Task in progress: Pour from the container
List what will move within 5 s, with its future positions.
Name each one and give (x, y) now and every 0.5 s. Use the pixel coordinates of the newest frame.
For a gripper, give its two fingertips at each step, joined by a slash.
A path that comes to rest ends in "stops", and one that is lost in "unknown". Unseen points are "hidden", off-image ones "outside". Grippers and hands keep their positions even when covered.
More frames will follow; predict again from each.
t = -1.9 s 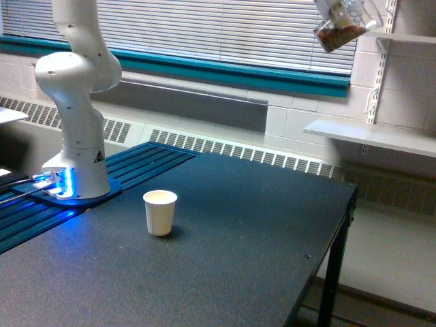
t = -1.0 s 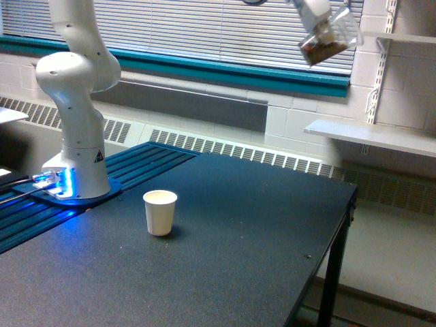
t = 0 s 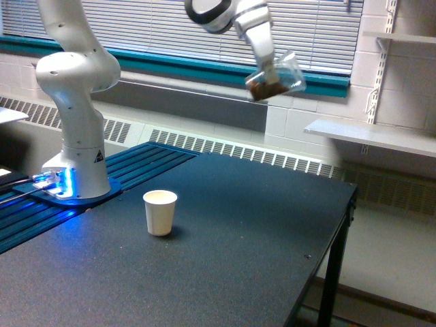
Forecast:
clear plastic cup: (277, 78) (258, 94) (239, 110) (220, 127) (215, 125) (215, 123) (210, 120) (205, 120) (198, 122) (191, 123) (185, 125)
brown almonds: (267, 89) (248, 105) (230, 121) (211, 136) (207, 134) (207, 132) (203, 129) (200, 129) (192, 131) (186, 133) (180, 134)
gripper: (276, 80)/(276, 80) (254, 106)/(254, 106) (233, 127)/(233, 127) (219, 132)/(219, 131) (213, 131)/(214, 130) (213, 130)/(214, 129) (209, 126)/(209, 125) (205, 123)/(206, 122) (195, 128)/(196, 126) (189, 129)/(190, 127) (183, 129)/(184, 128)

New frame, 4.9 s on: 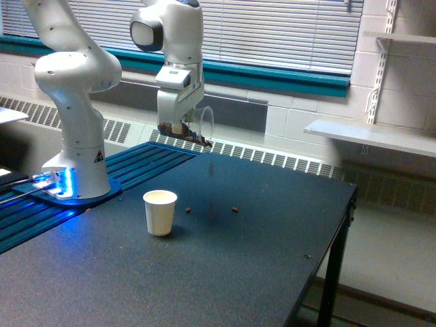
clear plastic cup: (187, 125) (180, 125) (172, 125) (164, 124) (156, 122) (147, 123) (140, 129) (137, 138) (136, 144) (137, 146) (138, 148)
brown almonds: (182, 134) (175, 134) (168, 134) (159, 133) (150, 131) (141, 131) (134, 137) (132, 145) (134, 152) (139, 156) (142, 162)
gripper: (185, 129)/(186, 128) (177, 130)/(178, 129) (170, 129)/(171, 128) (162, 129)/(164, 128) (153, 125)/(155, 124) (143, 127)/(145, 126) (136, 133)/(138, 132) (131, 140)/(134, 139) (130, 146)/(133, 145) (132, 148)/(135, 146) (133, 149)/(135, 148)

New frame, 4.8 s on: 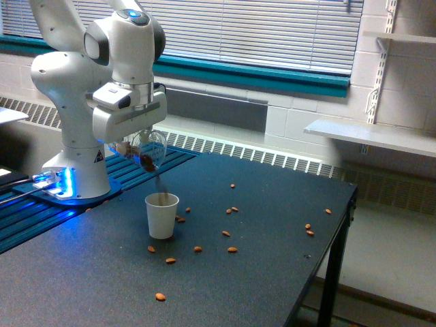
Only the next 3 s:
clear plastic cup: (138, 147) (138, 149) (138, 152) (138, 154) (140, 154) (142, 154) (144, 155)
brown almonds: (141, 159) (145, 167) (148, 175) (152, 183) hidden hidden hidden
gripper: (133, 148)/(136, 147) (131, 151)/(134, 150) (131, 154)/(134, 153) (132, 157)/(134, 156) (133, 158)/(136, 156) (135, 158)/(137, 156) (137, 157)/(139, 156)

